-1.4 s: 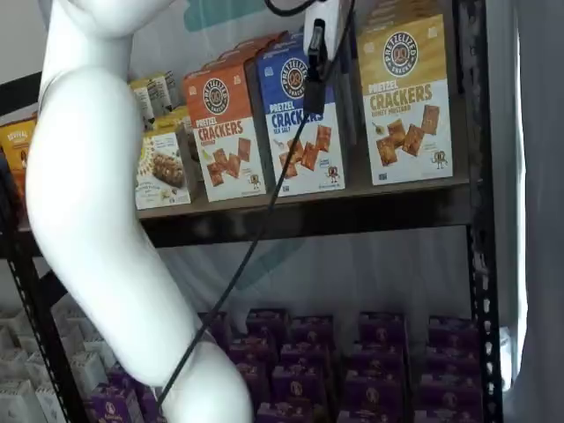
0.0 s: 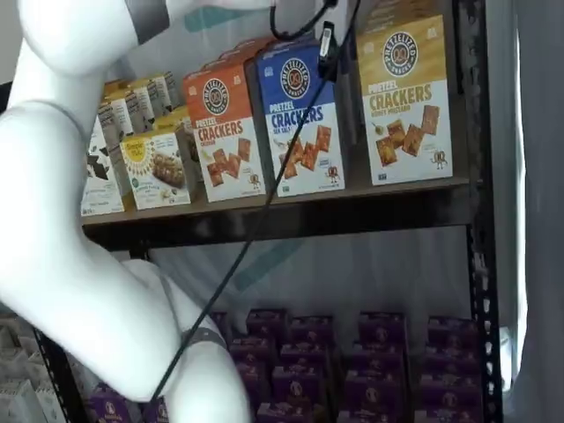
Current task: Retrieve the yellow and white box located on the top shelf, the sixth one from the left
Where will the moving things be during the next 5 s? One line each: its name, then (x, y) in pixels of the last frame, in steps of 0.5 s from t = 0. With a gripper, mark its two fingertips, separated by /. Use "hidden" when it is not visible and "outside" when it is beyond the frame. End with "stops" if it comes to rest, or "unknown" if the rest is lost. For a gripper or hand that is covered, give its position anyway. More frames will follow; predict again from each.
black-fingered gripper: (327, 80)/(331, 78) (347, 70)/(350, 67) (366, 62)/(368, 59) (372, 62)/(374, 58) (375, 62)/(378, 59) (379, 65)/(381, 60) (382, 66)/(384, 61) stops

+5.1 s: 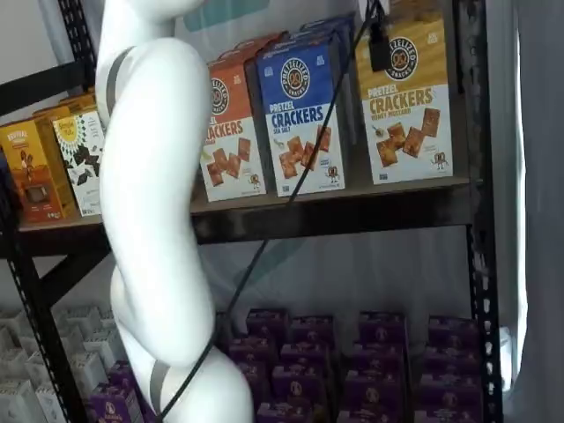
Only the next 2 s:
yellow and white pretzel cracker box: (406, 103) (405, 102) (402, 100) (391, 108) (359, 138)
black-fingered gripper: (381, 70)/(384, 65) (379, 68)/(382, 64) (376, 66)/(380, 63) (364, 73)/(368, 70) (330, 100)/(336, 94)

